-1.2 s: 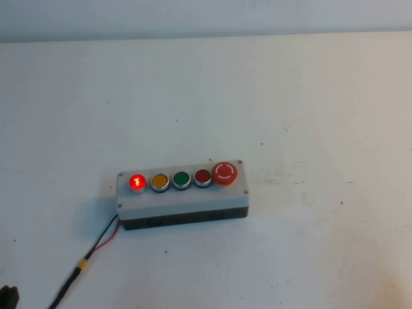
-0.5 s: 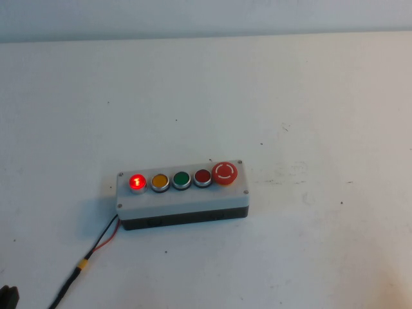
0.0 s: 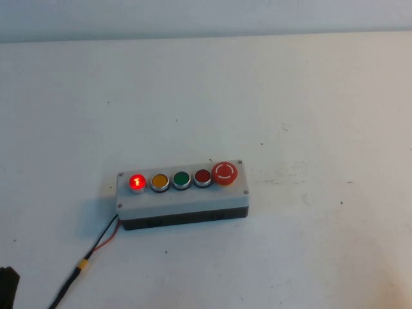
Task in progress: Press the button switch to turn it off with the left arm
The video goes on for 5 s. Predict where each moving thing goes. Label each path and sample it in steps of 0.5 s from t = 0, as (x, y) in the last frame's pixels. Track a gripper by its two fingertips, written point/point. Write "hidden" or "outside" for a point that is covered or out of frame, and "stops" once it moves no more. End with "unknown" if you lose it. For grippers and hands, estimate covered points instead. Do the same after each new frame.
robot's left gripper: (11, 279)/(11, 279) (6, 255)/(6, 255) (41, 207)/(41, 207) (128, 182)/(128, 182) (141, 178)/(141, 178) (136, 180)/(136, 180) (135, 181)/(135, 181) (135, 169)/(135, 169) (74, 153)/(74, 153) (27, 202)/(27, 202) outside

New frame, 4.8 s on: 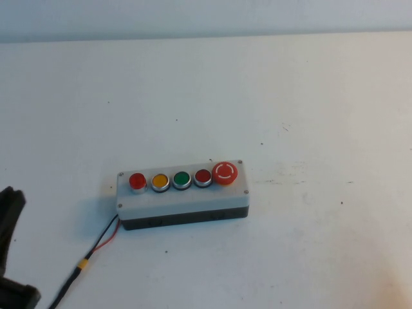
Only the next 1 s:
robot's left gripper: (20, 196)/(20, 196) outside (16, 298)/(16, 298)

